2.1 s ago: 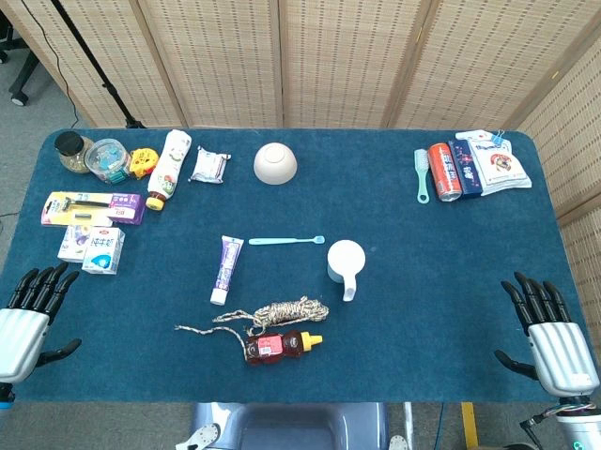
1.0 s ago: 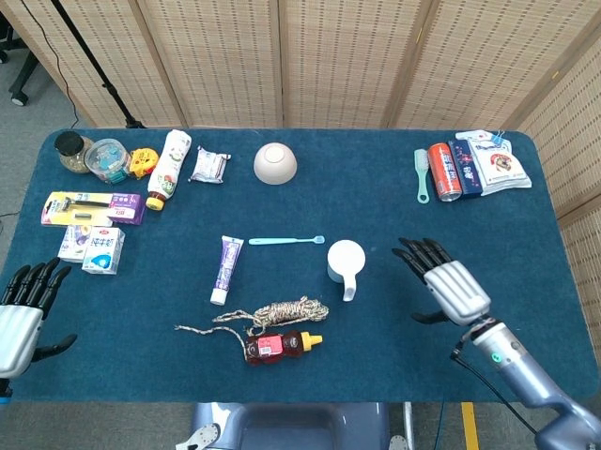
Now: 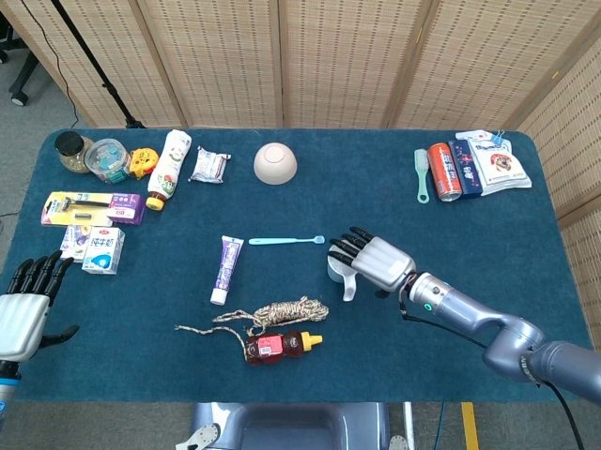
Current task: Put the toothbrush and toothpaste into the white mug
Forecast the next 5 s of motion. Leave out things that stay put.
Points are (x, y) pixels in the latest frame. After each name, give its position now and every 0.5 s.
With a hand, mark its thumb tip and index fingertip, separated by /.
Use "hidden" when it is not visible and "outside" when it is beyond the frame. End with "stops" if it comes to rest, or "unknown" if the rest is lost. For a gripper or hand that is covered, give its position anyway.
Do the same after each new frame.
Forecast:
white mug: (346, 264) (346, 266) (343, 268) (323, 270) (290, 275) (279, 273) stops
left robot hand: (79, 327)/(73, 258) (79, 325)/(73, 257) (79, 325)/(73, 257) (79, 326)/(74, 257) (81, 327)/(77, 258) (79, 326)/(75, 258) (79, 327)/(75, 258) (80, 328)/(77, 259) (80, 328)/(77, 259) (79, 328)/(76, 259) (89, 319)/(88, 249)
right robot hand: (377, 293)/(329, 253) (365, 286)/(323, 252) (356, 287)/(322, 262) (337, 290)/(302, 268) (303, 295)/(265, 278) (291, 293)/(256, 275) (291, 295)/(242, 270) (292, 299)/(244, 271) (295, 303)/(250, 273) (311, 288)/(277, 257) (419, 274)/(392, 216)

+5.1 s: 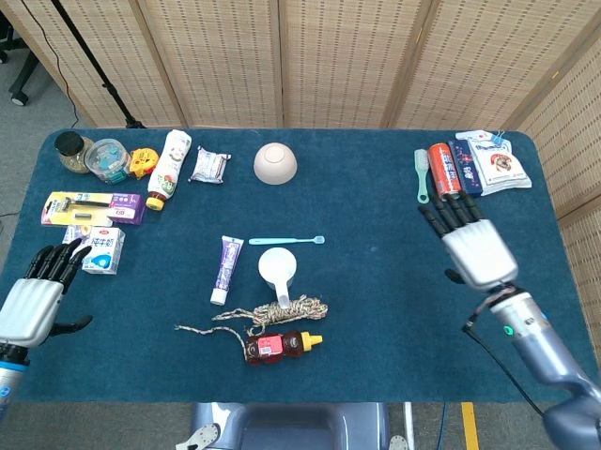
left robot hand: (92, 317)/(91, 247) (141, 287)/(151, 224) (199, 257)/(215, 206) (246, 250)/(263, 213) (266, 242)/(278, 223) (269, 240)/(279, 227) (268, 241)/(276, 230) (267, 242)/(272, 235) (267, 243)/(272, 236) (266, 242)/(271, 234) (260, 230)/(265, 222)
right robot hand: (445, 272)/(419, 207) (504, 308)/(515, 240) (509, 325)/(528, 258) (507, 325)/(525, 259) (504, 327)/(520, 259) (502, 327)/(518, 260) (500, 328)/(516, 261) (499, 329)/(514, 262) (499, 329)/(514, 262) stops

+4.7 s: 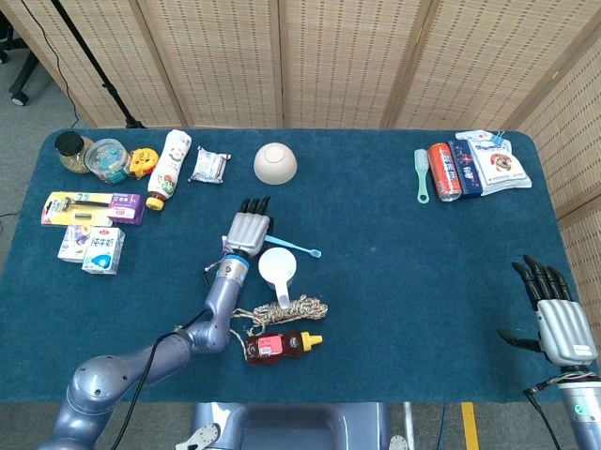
light blue toothbrush: (284, 243) (276, 224) (258, 218) (248, 223) (261, 241) (275, 254) (270, 260) stops
left robot hand: (266, 241)/(270, 233) (256, 223)/(262, 214) (246, 217)/(254, 205) (245, 226)/(255, 217) (259, 246)/(269, 238) (265, 249)/(278, 245) (257, 242)/(291, 247) (241, 245)/(274, 220) (151, 262)/(191, 224) (194, 278)/(223, 262) (214, 283)/(239, 275)
right robot hand: (498, 330)/(512, 262) (495, 333)/(508, 264) (492, 334)/(504, 266) (490, 335)/(502, 266) (492, 333)/(505, 266) (494, 333)/(507, 265) (493, 334)/(507, 265) (490, 335)/(503, 266) (487, 337)/(498, 268) (489, 336)/(500, 267) (491, 334)/(504, 266)

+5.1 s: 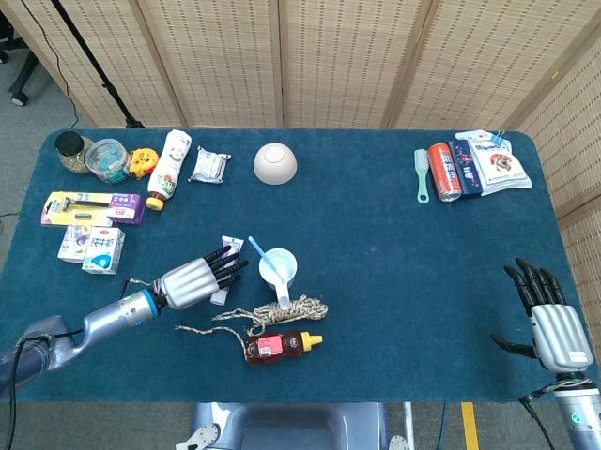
purple toothpaste tube: (226, 269) (226, 269) (222, 278) (211, 279) (214, 284) (244, 271) (277, 260) (290, 258) (289, 262) (286, 264) (285, 258)
left robot hand: (217, 284)/(241, 277) (222, 286)/(251, 279) (225, 292)/(250, 290) (216, 291)/(239, 282) (226, 292)/(247, 275) (255, 274)/(271, 249) (288, 261)/(302, 236) (301, 259)/(316, 236) (301, 263)/(315, 241) (296, 267)/(311, 244) (289, 267)/(305, 227)

